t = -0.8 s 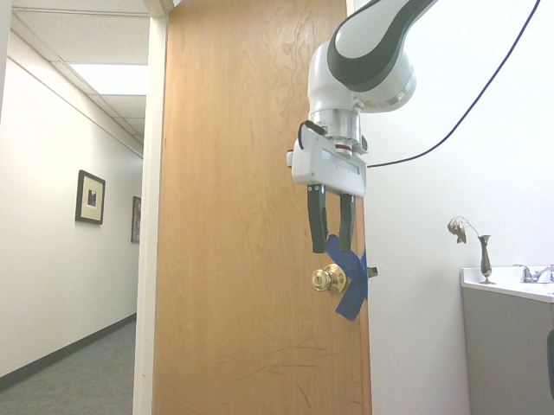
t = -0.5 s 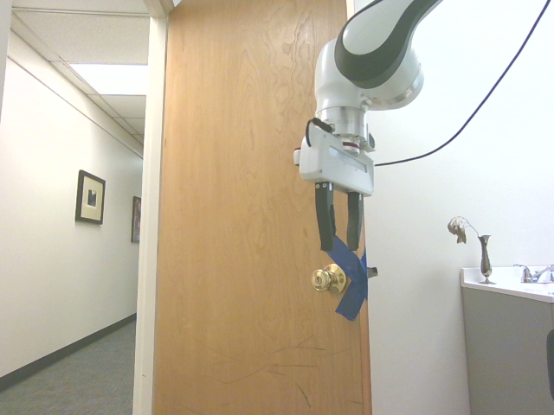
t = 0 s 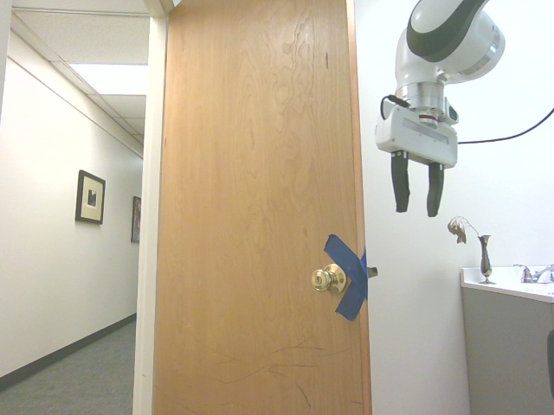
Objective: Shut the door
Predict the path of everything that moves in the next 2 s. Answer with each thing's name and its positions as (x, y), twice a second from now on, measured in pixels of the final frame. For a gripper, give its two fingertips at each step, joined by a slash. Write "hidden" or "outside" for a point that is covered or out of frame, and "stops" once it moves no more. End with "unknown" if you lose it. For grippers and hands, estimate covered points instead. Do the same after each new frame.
wooden door: (261, 212) (261, 212) (261, 212) (218, 212) (109, 210)
robot gripper: (402, 211)/(432, 215) (389, 232)/(421, 235) (377, 253)/(411, 254) (280, 249)/(317, 249) (205, 250)/(245, 248)

